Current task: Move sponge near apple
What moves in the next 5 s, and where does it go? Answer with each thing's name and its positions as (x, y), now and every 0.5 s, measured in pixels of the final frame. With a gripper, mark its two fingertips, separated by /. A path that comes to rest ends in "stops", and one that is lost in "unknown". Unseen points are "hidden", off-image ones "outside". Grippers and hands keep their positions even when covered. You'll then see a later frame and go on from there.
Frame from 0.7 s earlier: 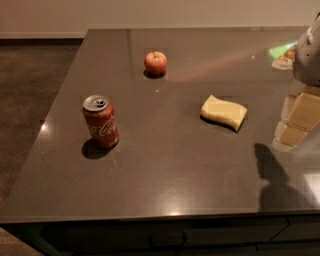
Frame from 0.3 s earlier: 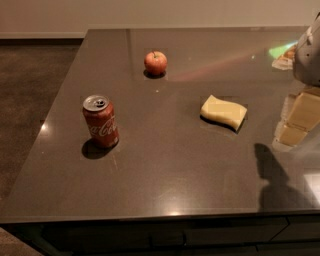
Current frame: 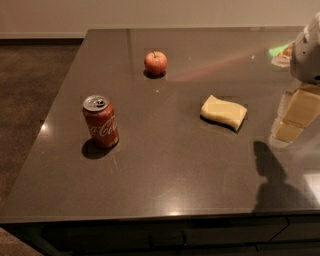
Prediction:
yellow sponge: (223, 113) (223, 113) (223, 113) (223, 113) (223, 113) (223, 113) (223, 112) (222, 110) (215, 100) (205, 88) (196, 83)
robot gripper: (277, 144)/(275, 62) (264, 133)/(270, 59) (253, 128)/(266, 62) (244, 126)/(261, 68) (237, 128)/(256, 75) (232, 131)/(250, 83) (228, 129)/(241, 94) (225, 123)/(233, 101) (219, 111)/(225, 92) (209, 99)/(216, 82) (200, 93)/(206, 77)

